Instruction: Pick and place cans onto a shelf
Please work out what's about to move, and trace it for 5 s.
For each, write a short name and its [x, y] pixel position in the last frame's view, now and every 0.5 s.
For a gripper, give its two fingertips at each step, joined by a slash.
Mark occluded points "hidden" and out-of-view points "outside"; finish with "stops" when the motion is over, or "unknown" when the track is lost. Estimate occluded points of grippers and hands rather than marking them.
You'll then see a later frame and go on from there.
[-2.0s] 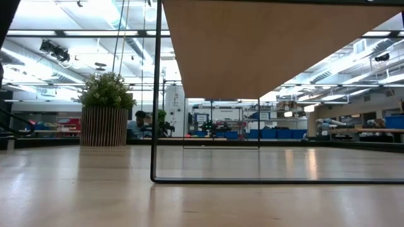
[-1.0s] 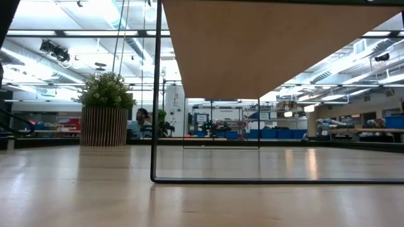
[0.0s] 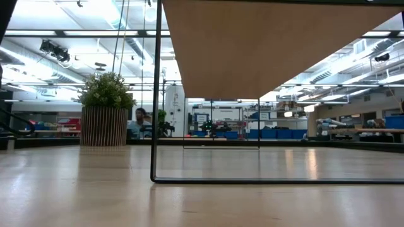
robot's left gripper: [172, 2]/outside [172, 25]/[168, 4] [170, 28]/[166, 8] [170, 28]/[166, 8] [170, 28]/[167, 8] [173, 17]/outside outside outside outside outside outside
robot's right gripper: [286, 21]/[289, 44] outside outside outside/[297, 10] [307, 34]/[305, 33] outside outside/[241, 18] outside/[243, 33] outside outside/[327, 3] outside/[318, 13]

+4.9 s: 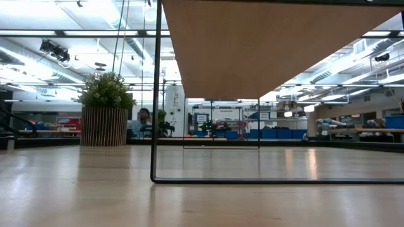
robot's left gripper: outside outside outside outside [165, 5]/outside [166, 14]/outside [201, 35]/[211, 5] [196, 34]/[203, 9] [211, 30]/[222, 2] [207, 20]/outside [206, 6]/outside
robot's right gripper: outside/[322, 12] outside/[302, 16] outside outside [327, 8]/[307, 33] [311, 9]/[296, 35] outside/[314, 20] outside/[317, 19] outside/[306, 23] outside/[292, 21] [293, 0]/[290, 24]

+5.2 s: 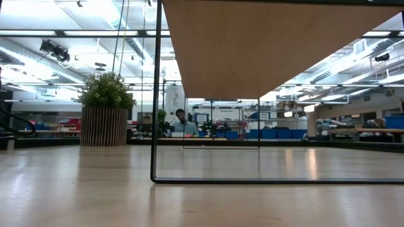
robot's left gripper: outside [230, 24]/outside [230, 33]/outside [234, 30]/outside [238, 16]/outside outside [195, 10]/outside [185, 14]/[187, 4] [184, 13]/[186, 3] [181, 18]/[182, 8] [181, 19]/[183, 9]
robot's right gripper: [291, 2]/[289, 24] outside/[284, 18] outside/[287, 14] outside/[288, 14] outside/[294, 17] outside outside/[299, 9] [283, 34]/[296, 51] [261, 70]/[278, 80] [252, 65]/[268, 77] [252, 64]/[268, 76]

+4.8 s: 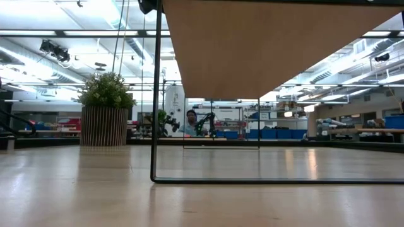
robot's left gripper: [181, 19]/[183, 9] [180, 17]/[181, 7] [180, 19]/[182, 10] [173, 17]/[173, 6] [157, 32]/[155, 20] [137, 23]/[136, 8] [135, 17]/[134, 1] [132, 13]/outside [108, 18]/[104, 4] [114, 15]/[114, 13] [117, 31]/[117, 31]
robot's right gripper: [249, 64]/[264, 75] [270, 59]/[282, 73] [269, 53]/[281, 70] [286, 50]/[297, 69] [293, 45]/[303, 66] [292, 45]/[303, 66] [324, 36]/[327, 64] [317, 36]/[320, 66] [321, 17]/[323, 47] [319, 9]/[318, 44] [321, 5]/[317, 29]

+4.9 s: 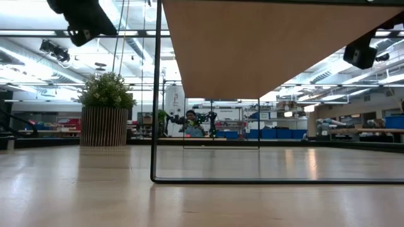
robot's left gripper: [116, 31]/[116, 31] [119, 48]/[119, 48] [115, 58]/[115, 58] [107, 68]/[107, 68] [103, 75]/[103, 75] [104, 77]/[104, 76] [105, 73]/[105, 73] stops
robot's right gripper: [320, 7]/[317, 32] [322, 0]/[318, 20] [325, 24]/[325, 27] [329, 39]/[329, 40] [323, 63]/[323, 63] stops

